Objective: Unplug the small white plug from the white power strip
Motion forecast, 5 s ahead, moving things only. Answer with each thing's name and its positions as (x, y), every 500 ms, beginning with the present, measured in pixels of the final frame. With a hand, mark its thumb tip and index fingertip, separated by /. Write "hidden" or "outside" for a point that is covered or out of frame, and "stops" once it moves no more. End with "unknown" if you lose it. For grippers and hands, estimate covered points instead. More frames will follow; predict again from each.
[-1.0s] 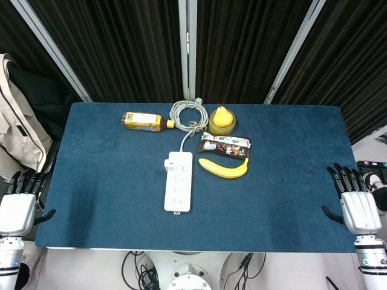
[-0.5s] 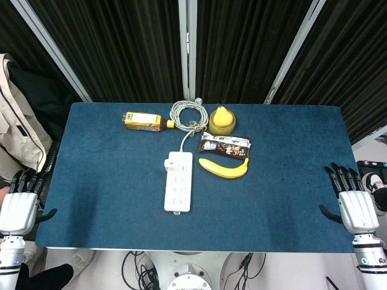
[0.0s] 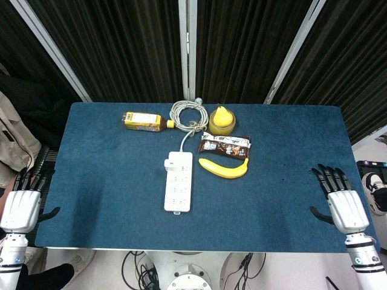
left robot hand: (59, 208)/(54, 171) (96, 191)/(100, 153) (135, 184)/(149, 151) (160, 180)/(177, 151) (170, 177)/(183, 155) (173, 173)/(180, 159) (175, 172)/(180, 160) (175, 171)/(179, 159) (176, 169)/(179, 157) stops
right robot hand: (311, 207)/(312, 169) (232, 219)/(211, 196) (200, 224)/(178, 205) (190, 223)/(169, 205) (189, 222)/(168, 204) (189, 222)/(168, 204) (189, 222)/(168, 204) (189, 222)/(169, 203) (189, 222)/(169, 202) stops

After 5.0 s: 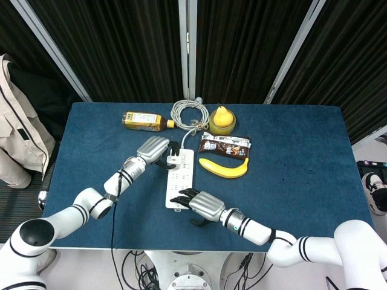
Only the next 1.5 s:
small white plug: (174, 159) (172, 158) (158, 152) (156, 143)
left robot hand: (175, 166)/(178, 155) (174, 164)/(175, 153) (159, 157)/(159, 145) (133, 158)/(134, 132)
right robot hand: (189, 221)/(171, 200) (190, 221)/(171, 200) (193, 218)/(174, 197) (232, 198)/(217, 172)

